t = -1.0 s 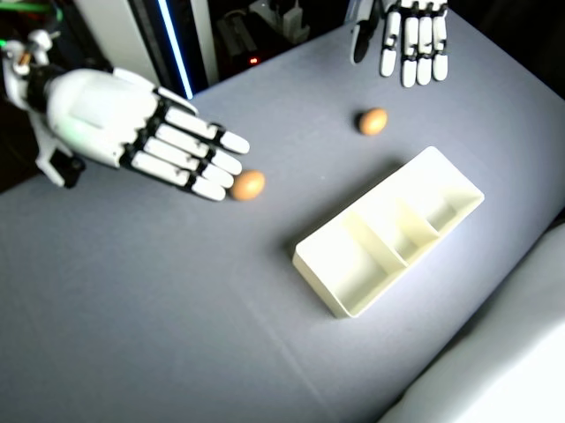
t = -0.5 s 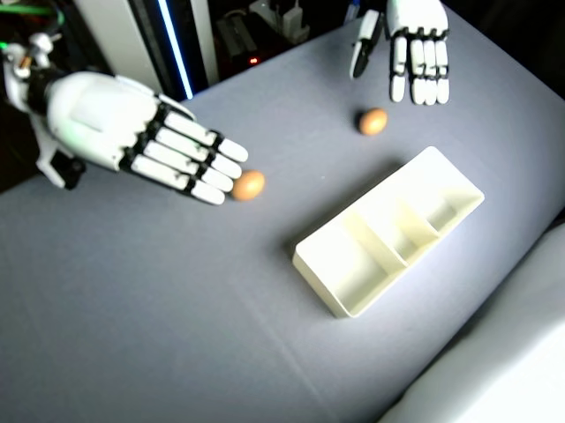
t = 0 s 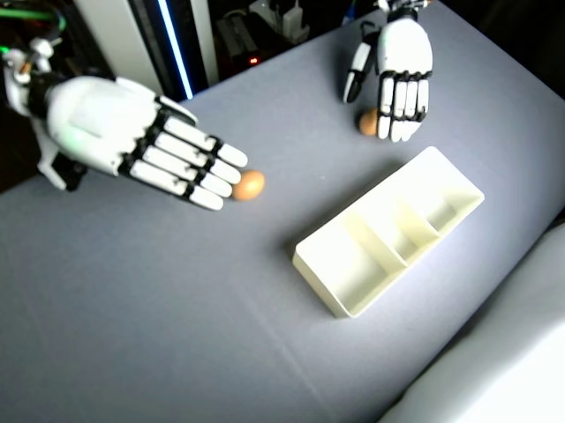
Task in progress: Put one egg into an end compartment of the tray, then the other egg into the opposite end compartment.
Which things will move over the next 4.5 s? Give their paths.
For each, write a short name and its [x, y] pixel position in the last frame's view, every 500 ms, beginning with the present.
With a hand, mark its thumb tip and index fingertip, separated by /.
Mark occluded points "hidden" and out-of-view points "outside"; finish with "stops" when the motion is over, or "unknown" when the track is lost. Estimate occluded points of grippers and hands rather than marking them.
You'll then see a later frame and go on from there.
brown egg: [373, 122] [368, 108] [425, 109] [441, 156] [446, 202] stops
left robot hand: [196, 123]/[245, 162] [197, 126]/[245, 165] [195, 128]/[243, 167] [194, 130]/[243, 167] [197, 134]/[247, 166] [215, 149]/[267, 170] [241, 161]/[284, 177] [268, 174]/[302, 184] [326, 207]/[361, 225] [345, 212]/[407, 245]
right robot hand: [348, 100]/[382, 137] [358, 107]/[372, 126] [411, 112]/[438, 117] [414, 136]/[458, 157] [407, 146]/[459, 185] [410, 94]/[438, 123] [405, 82]/[430, 108] [399, 69]/[423, 93] [393, 69]/[415, 93] [389, 69]/[415, 91]

